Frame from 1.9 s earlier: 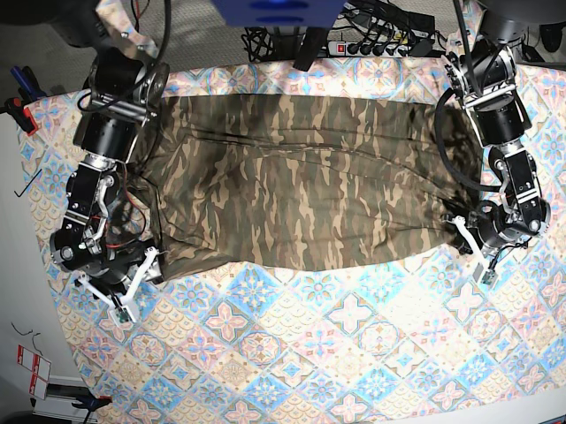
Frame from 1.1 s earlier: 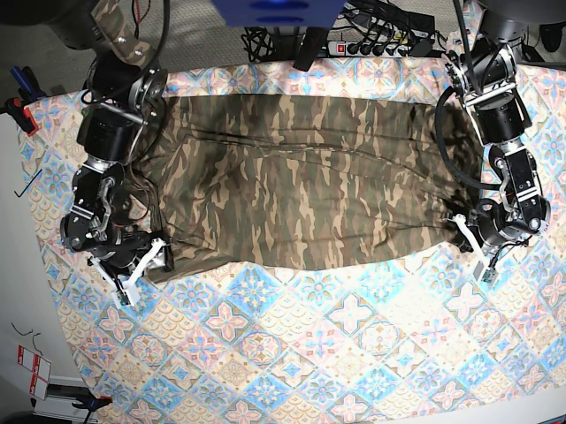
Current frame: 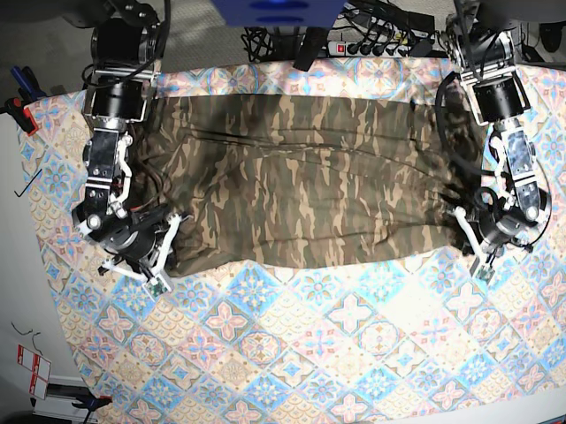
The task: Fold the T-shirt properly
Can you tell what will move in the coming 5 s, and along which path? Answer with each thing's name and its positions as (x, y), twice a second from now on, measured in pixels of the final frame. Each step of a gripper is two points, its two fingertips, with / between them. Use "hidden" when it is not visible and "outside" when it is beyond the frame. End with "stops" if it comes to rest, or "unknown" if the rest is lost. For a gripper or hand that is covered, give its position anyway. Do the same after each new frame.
camouflage T-shirt: (299, 181) (299, 170) (296, 158) (292, 148) (288, 143) (285, 142) (283, 141) (283, 140) (292, 139) (304, 137) (305, 136)
robot's left gripper: (471, 239)/(470, 238) (470, 224)/(469, 224) (480, 204)/(479, 203) (487, 186)/(485, 185) (481, 171)/(479, 171) (473, 153)/(472, 152) (474, 153)/(473, 152) (478, 149)/(476, 148) (518, 142)/(495, 138) (536, 169)/(509, 167) (541, 153)/(517, 152)
robot's right gripper: (165, 250)/(164, 251) (149, 211)/(148, 212) (121, 183)/(119, 184) (107, 161)/(105, 161) (96, 131)/(95, 132) (92, 95)/(90, 95) (91, 105)/(78, 109) (91, 103)/(74, 108) (91, 103)/(75, 108) (91, 110)/(74, 115) (99, 109)/(83, 115)

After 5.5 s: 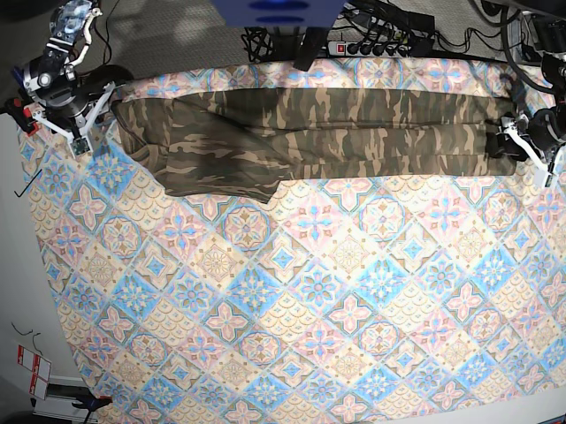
camouflage T-shirt: (306, 136) (306, 136) (306, 136) (306, 138) (296, 138) (281, 135) (271, 136) (250, 136) (244, 137) (238, 138) (233, 140)
robot's left gripper: (510, 148)/(490, 145) (521, 152)/(502, 150) (504, 134)/(484, 134) (471, 140)/(461, 140) (472, 138)/(470, 137) (485, 139)/(482, 138) (445, 144)/(442, 142) (375, 145)/(372, 142) (320, 167)/(318, 163) (294, 151)/(292, 147) (259, 170)/(255, 156)

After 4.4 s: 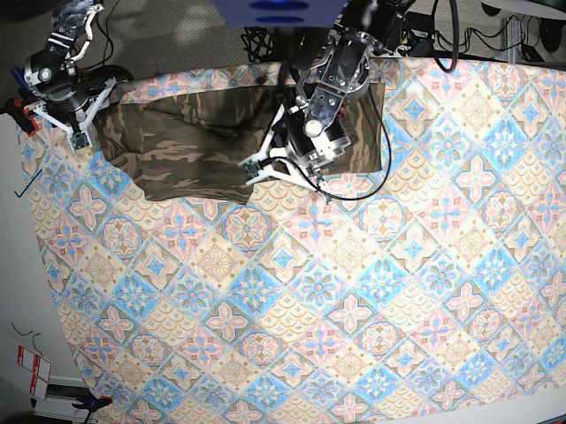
robot's left gripper: (298, 155)/(296, 151) (268, 166)/(264, 156) (239, 181)/(235, 166) (295, 189)/(287, 175) (393, 156)/(382, 145) (380, 132)/(369, 123) (363, 125)/(362, 124) stops
robot's right gripper: (97, 104)/(80, 109) (97, 103)/(80, 108) (97, 104)/(80, 109) (99, 103)/(83, 108) (91, 109)/(74, 114) (87, 124)/(70, 127) (83, 149)/(64, 150) (114, 146)/(87, 142) (134, 135)/(112, 128) (110, 149)/(86, 144) (114, 136)/(94, 127)

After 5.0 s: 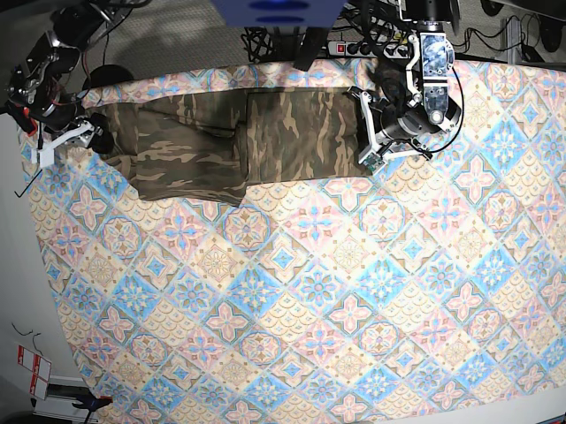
camouflage T-shirt: (234, 140) (245, 141) (247, 140) (242, 161) (237, 183) (247, 191) (263, 188) (272, 184) (272, 179) stops
robot's left gripper: (364, 124)/(363, 124) (364, 125)/(363, 125) (363, 124)/(362, 124) (331, 140)/(331, 140) (305, 159)/(305, 158) (305, 159)/(305, 159) (306, 159)/(305, 158) (390, 171)/(376, 163) (406, 193)/(391, 183) (343, 204)/(330, 191) (315, 182)/(304, 172)
robot's right gripper: (114, 136)/(94, 127) (170, 149)/(150, 146) (156, 138)/(154, 137) (138, 179)/(136, 179) (144, 220)/(141, 221) (247, 205)/(245, 206) (287, 172)/(269, 187) (332, 169)/(316, 189) (313, 187)/(306, 193) (226, 191)/(224, 192) (229, 160)/(227, 161)

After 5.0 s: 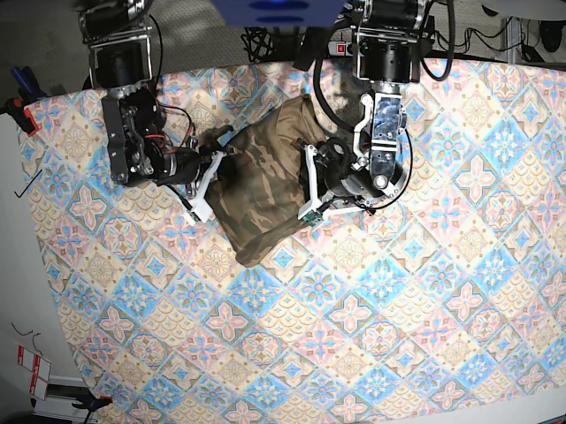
camouflage T-shirt: (270, 179) (268, 180) (268, 181) (267, 182) (260, 181) (267, 177) (288, 170) (306, 165) (308, 167) (311, 169) (312, 170)
robot's left gripper: (315, 182)/(304, 172) (350, 221)/(346, 218) (289, 145)/(289, 144) (289, 110)/(289, 109) (298, 123)/(298, 122) (337, 151)/(337, 151) (350, 183)/(349, 183) (325, 210)/(324, 209) (325, 222)/(324, 221) (389, 224)/(388, 223) (402, 157)/(401, 157)
robot's right gripper: (229, 160)/(227, 161) (214, 216)/(212, 217) (210, 236)/(207, 237) (239, 249)/(237, 251) (233, 234)/(231, 235) (191, 206)/(189, 207) (207, 168)/(205, 170) (252, 133)/(250, 136) (238, 156)/(235, 157) (137, 189)/(134, 190) (139, 130)/(136, 130)

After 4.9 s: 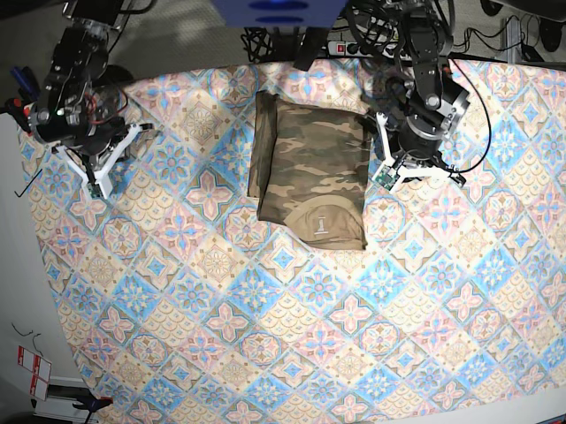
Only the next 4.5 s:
robot's left gripper: (404, 172)/(403, 172) (427, 143)/(426, 143) (449, 127)/(448, 127) (436, 85)/(436, 85) (413, 47)/(412, 47) (377, 13)/(376, 13) outside (379, 7)/(379, 7) (388, 23)/(387, 22) (389, 29)/(388, 29)
robot's right gripper: (129, 142)/(126, 143) (144, 98)/(141, 98) (146, 70)/(143, 71) (152, 40)/(149, 41) (177, 1)/(175, 1) outside outside (189, 15)/(187, 14) (164, 13)/(162, 12) (188, 10)/(186, 9)

